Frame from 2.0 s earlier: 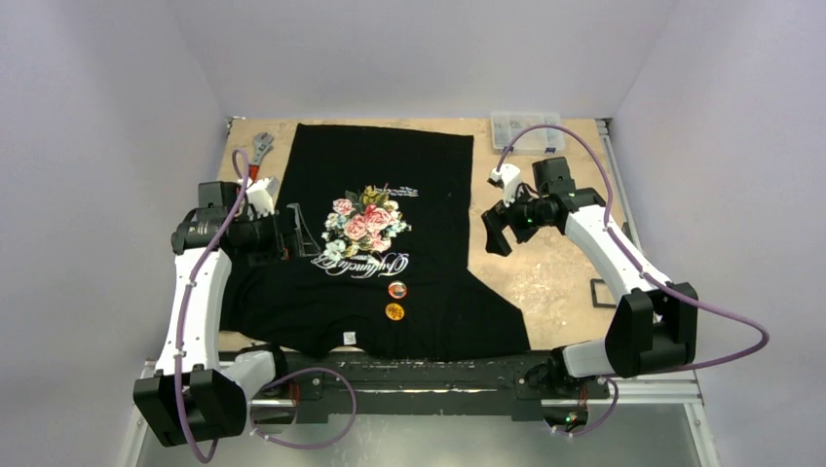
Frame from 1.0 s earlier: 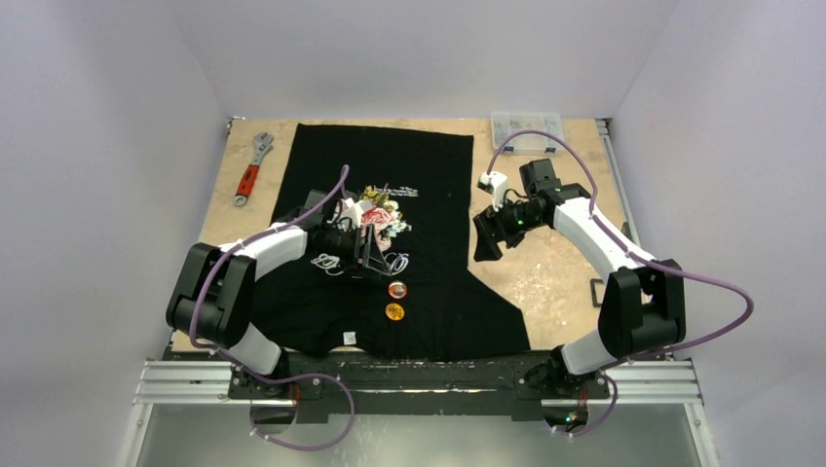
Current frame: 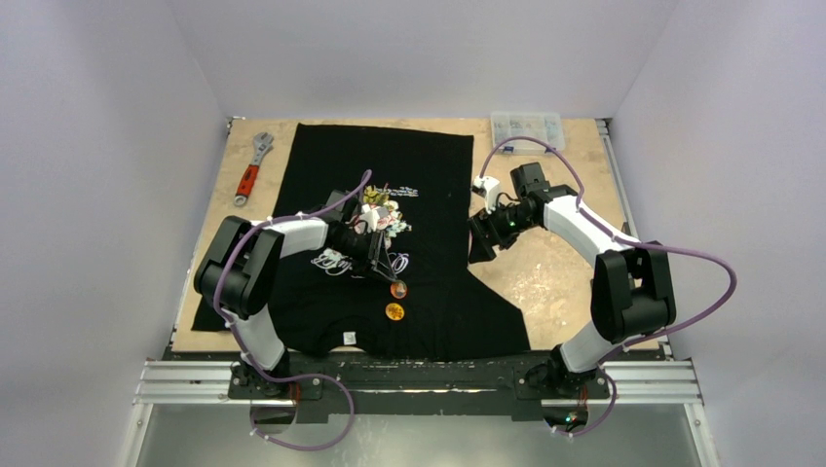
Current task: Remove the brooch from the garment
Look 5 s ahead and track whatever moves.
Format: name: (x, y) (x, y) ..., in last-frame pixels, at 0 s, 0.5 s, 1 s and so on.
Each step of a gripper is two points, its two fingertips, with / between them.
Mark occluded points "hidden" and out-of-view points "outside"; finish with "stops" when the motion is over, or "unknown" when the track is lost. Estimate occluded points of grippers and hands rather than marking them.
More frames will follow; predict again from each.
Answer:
black floral T-shirt: (372, 255) (372, 255) (372, 255) (372, 255) (363, 242) stops
round red multicoloured brooch: (399, 290) (401, 294) (400, 293) (401, 293) (400, 270) (408, 260) stops
round amber brooch: (395, 311) (395, 313) (395, 313) (395, 313) (405, 292) (409, 283) stops
robot's left gripper: (395, 281)/(397, 281) (399, 285)/(402, 284) (396, 287)/(400, 286) (398, 289)/(398, 289) (398, 272)/(398, 272) (404, 258)/(404, 258) (404, 257)/(404, 257) (404, 257)/(405, 257) (404, 257)/(405, 257) (404, 257)/(405, 257) (393, 253)/(401, 246)
robot's right gripper: (469, 260)/(484, 246) (460, 258)/(476, 244) (465, 266)/(474, 258) (470, 287)/(473, 283) (463, 241)/(466, 238) (454, 234)/(466, 223) (419, 263)/(425, 251) (403, 268)/(408, 258) (410, 267)/(413, 261) stops

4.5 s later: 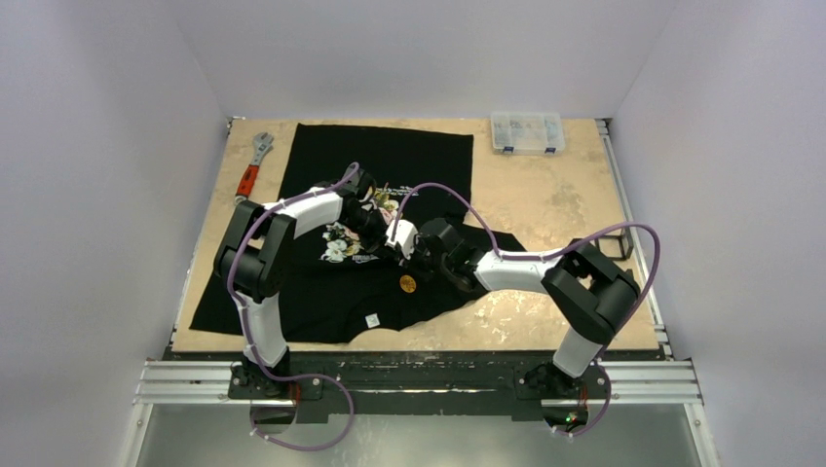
robot's left gripper: (404, 257)/(405, 257) (391, 250)/(399, 243) (366, 229)/(379, 225) (384, 237)/(396, 246) (396, 245)/(403, 254) (402, 250)/(406, 256) (406, 254)/(408, 258) (407, 252)/(409, 254) (407, 248)/(410, 250) (401, 248)/(409, 251) (389, 246)/(398, 252)

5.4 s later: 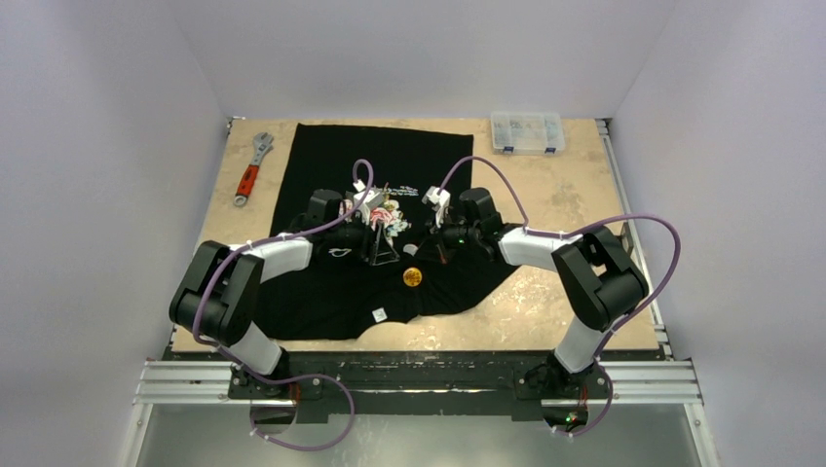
round red multicoloured brooch: (410, 249) (411, 247) (414, 245) (418, 220) (418, 222) (418, 233) stops
robot's left gripper: (389, 250)/(399, 257) (393, 258)/(393, 258) (394, 255)/(394, 255) (382, 258)/(390, 264) (375, 222)/(388, 248) (391, 234)/(398, 252) (408, 232)/(414, 249) (416, 234)/(421, 247) (420, 235)/(422, 240) stops
robot's right gripper: (415, 255)/(415, 255) (416, 251)/(416, 251) (421, 250)/(421, 250) (422, 225)/(422, 225) (421, 221)/(421, 221) (425, 237)/(425, 237) stops

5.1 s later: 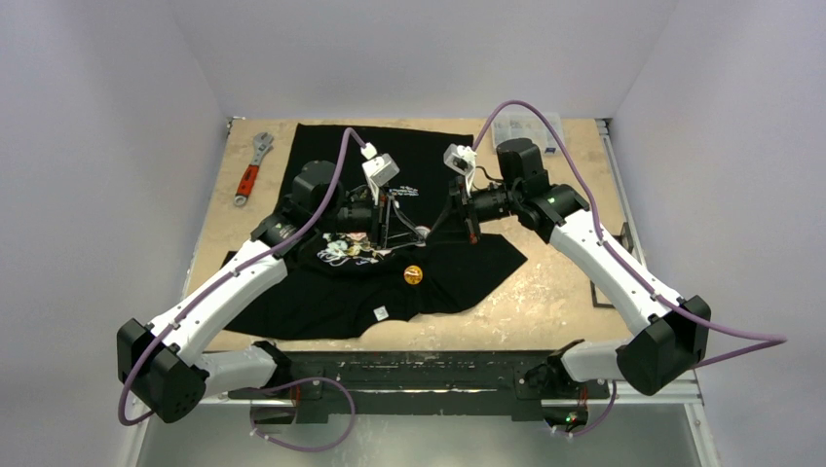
robot's left gripper: (422, 233)/(423, 236) (424, 237)/(425, 239) (427, 239)/(427, 240) (431, 247)/(432, 249) (431, 247)/(432, 248) (427, 244)/(430, 256) (422, 248)/(422, 249) (421, 229)/(421, 229) (421, 224)/(421, 224) (421, 222)/(421, 224) (416, 224)/(418, 232)
robot's right gripper: (425, 241)/(425, 241) (425, 242)/(425, 242) (427, 243)/(427, 243) (430, 248)/(430, 248) (430, 248)/(430, 248) (428, 252)/(428, 252) (427, 253)/(427, 253) (433, 239)/(433, 233) (431, 229)/(431, 223) stops

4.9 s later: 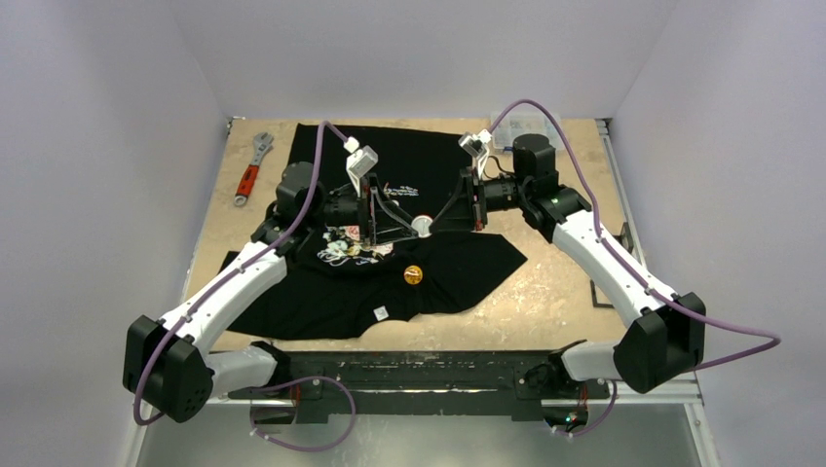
round red multicoloured brooch: (422, 226) (422, 224) (423, 224) (425, 224) (426, 224) (426, 226) (427, 227) (423, 230) (453, 216) hidden hidden
robot's left gripper: (416, 224)/(418, 232) (424, 229)/(426, 234) (426, 228)/(427, 230) (427, 227)/(427, 227) (429, 228)/(429, 228) (431, 229)/(431, 229) (431, 230)/(432, 231) (411, 216)/(414, 226) (403, 217)/(407, 229) (390, 214)/(397, 224) (384, 216)/(391, 226)
robot's right gripper: (430, 227)/(430, 227) (430, 226)/(430, 226) (430, 226)/(430, 226) (430, 226)/(430, 226) (431, 227)/(431, 227) (432, 228)/(432, 228) (432, 229)/(432, 229) (429, 232)/(429, 232) (445, 219)/(445, 219) (550, 225)/(550, 225) (590, 237)/(590, 237)

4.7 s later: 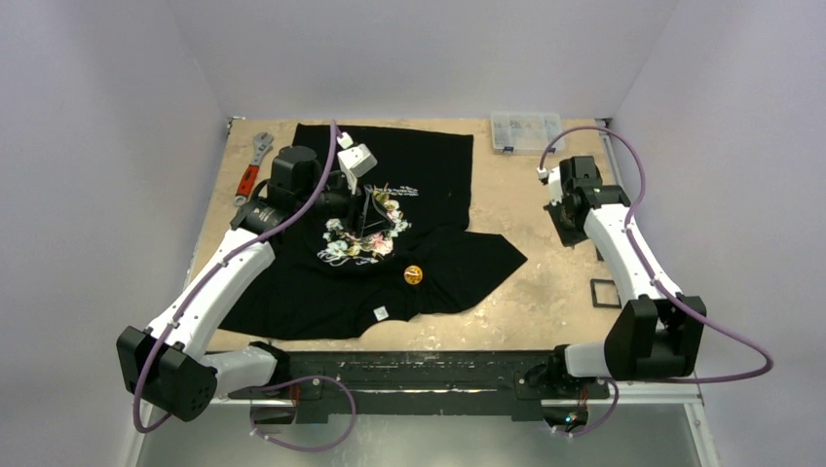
robot's left gripper: (388, 213)/(395, 223) (384, 216)/(391, 226) (385, 214)/(392, 225) (385, 213)/(392, 223) (385, 213)/(392, 223) (385, 212)/(391, 223) (385, 229)/(392, 240) (402, 273)/(408, 276) (404, 272)/(412, 273) (415, 274)/(417, 274) (419, 265)/(419, 265)
robot's right gripper: (572, 240)/(572, 240) (596, 236)/(596, 236) (612, 237)/(612, 237) (617, 237)/(617, 237) (614, 242)/(615, 242) (602, 244)/(614, 240) (578, 207)/(610, 201) (503, 227)/(523, 219) (492, 243)/(510, 235) (492, 246)/(509, 238) (468, 246)/(484, 233)

